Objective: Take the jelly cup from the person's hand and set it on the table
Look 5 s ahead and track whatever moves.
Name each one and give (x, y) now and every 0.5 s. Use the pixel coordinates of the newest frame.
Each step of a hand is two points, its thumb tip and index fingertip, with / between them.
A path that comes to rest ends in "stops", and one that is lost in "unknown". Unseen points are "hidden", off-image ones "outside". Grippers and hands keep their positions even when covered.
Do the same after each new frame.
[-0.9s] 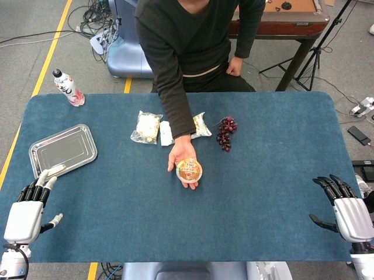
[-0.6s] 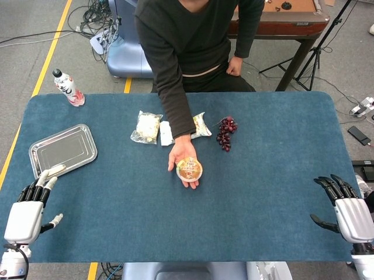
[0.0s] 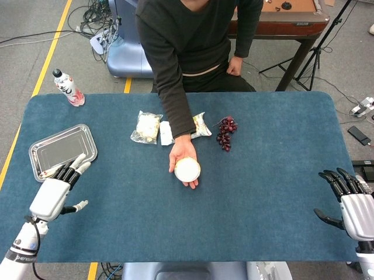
round orange jelly cup: (188, 170) (186, 170) (186, 170) (189, 170) (190, 170) (188, 172) (166, 163) (143, 163) (131, 166) stops
left robot hand: (87, 202)/(89, 163) (133, 196)/(153, 160) (164, 192)/(189, 162) (175, 189)/(201, 162) (181, 187)/(207, 161) (182, 186)/(201, 165) (163, 177)/(178, 153) (141, 176)/(153, 152) (130, 178)/(143, 154) (110, 176)/(119, 140) (70, 192)/(63, 154)
right robot hand: (314, 210)/(319, 174) (316, 210)/(321, 174) (316, 212)/(322, 176) (319, 213)/(325, 177) (322, 215)/(329, 179) (324, 216)/(331, 180) (322, 216)/(328, 180) (320, 216)/(326, 180) (320, 216)/(325, 180) (320, 215)/(326, 179) (311, 213)/(314, 177)

